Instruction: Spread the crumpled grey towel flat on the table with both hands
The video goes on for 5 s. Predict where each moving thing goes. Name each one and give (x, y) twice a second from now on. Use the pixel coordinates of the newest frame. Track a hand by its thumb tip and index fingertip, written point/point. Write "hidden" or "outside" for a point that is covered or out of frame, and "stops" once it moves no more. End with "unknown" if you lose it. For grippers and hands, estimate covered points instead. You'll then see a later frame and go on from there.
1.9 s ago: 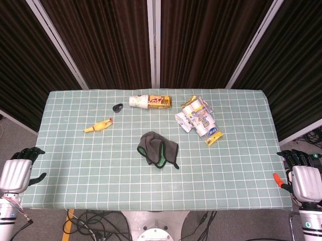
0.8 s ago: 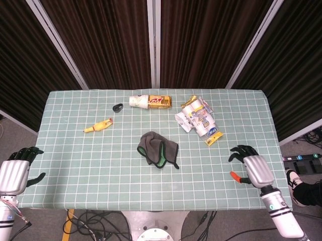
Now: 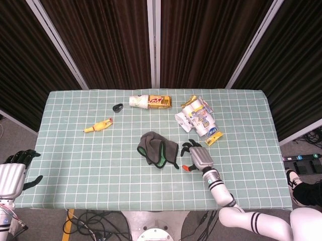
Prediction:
grey and green towel: (157, 149) (157, 149) (157, 149) (157, 148) (156, 148) (155, 147) (154, 146) (152, 147) (148, 147) (145, 144) (139, 144)
left robot hand: (42, 176)/(40, 155) (43, 177)/(41, 156) (42, 177)/(40, 156) (42, 177)/(40, 156) (41, 177)/(39, 156) (41, 177)/(39, 156) (50, 169)/(49, 148) (84, 157)/(85, 138) (109, 156)/(111, 139) (121, 162)/(121, 145) (121, 158)/(117, 144)
right robot hand: (183, 166)/(181, 156) (171, 166)/(171, 155) (170, 163)/(170, 154) (170, 160)/(169, 154) (169, 158)/(169, 152) (169, 154)/(169, 150) (169, 148)/(169, 144) (163, 139)/(163, 134) (155, 131)/(155, 127) (147, 126)/(147, 122) (138, 124)/(138, 118)

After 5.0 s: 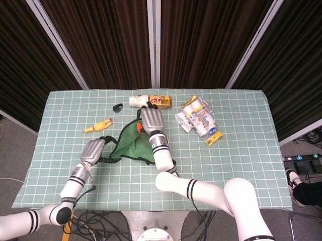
grey and green towel: (139, 144) (136, 144) (137, 144) (137, 144) (136, 144) (138, 135) (134, 128) (132, 117) (136, 131) (139, 142) (140, 149)
left robot hand: (121, 158)/(117, 144) (114, 158)/(110, 143) (110, 155)/(108, 145) (107, 153)/(106, 146) (106, 149)/(107, 142) (102, 137)/(102, 128) (97, 128)/(98, 120) (94, 117)/(95, 109) (103, 143)/(105, 135) (107, 160)/(109, 154) (109, 167)/(110, 161)
right robot hand: (138, 124)/(138, 118) (138, 124)/(139, 118) (141, 124)/(142, 118) (144, 124)/(144, 119) (149, 127)/(150, 122) (156, 121)/(156, 116) (158, 114)/(159, 110) (157, 107)/(158, 103) (162, 130)/(162, 126) (166, 150)/(165, 146) (163, 164)/(161, 159)

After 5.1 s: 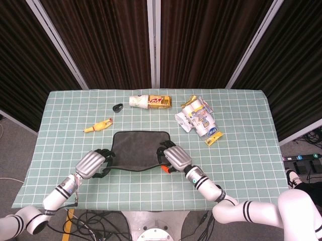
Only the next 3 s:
grey and green towel: (140, 151) (139, 156) (139, 158) stops
left robot hand: (109, 169)/(111, 163) (110, 179)/(109, 172) (118, 187)/(118, 168) (113, 184)/(116, 163) (94, 168)/(95, 146) (63, 159)/(61, 138) (52, 168)/(48, 147)
right robot hand: (162, 166)/(160, 162) (161, 174)/(158, 170) (163, 180)/(160, 175) (169, 184)/(159, 162) (190, 169)/(183, 143) (231, 160)/(232, 137) (256, 168)/(262, 142)

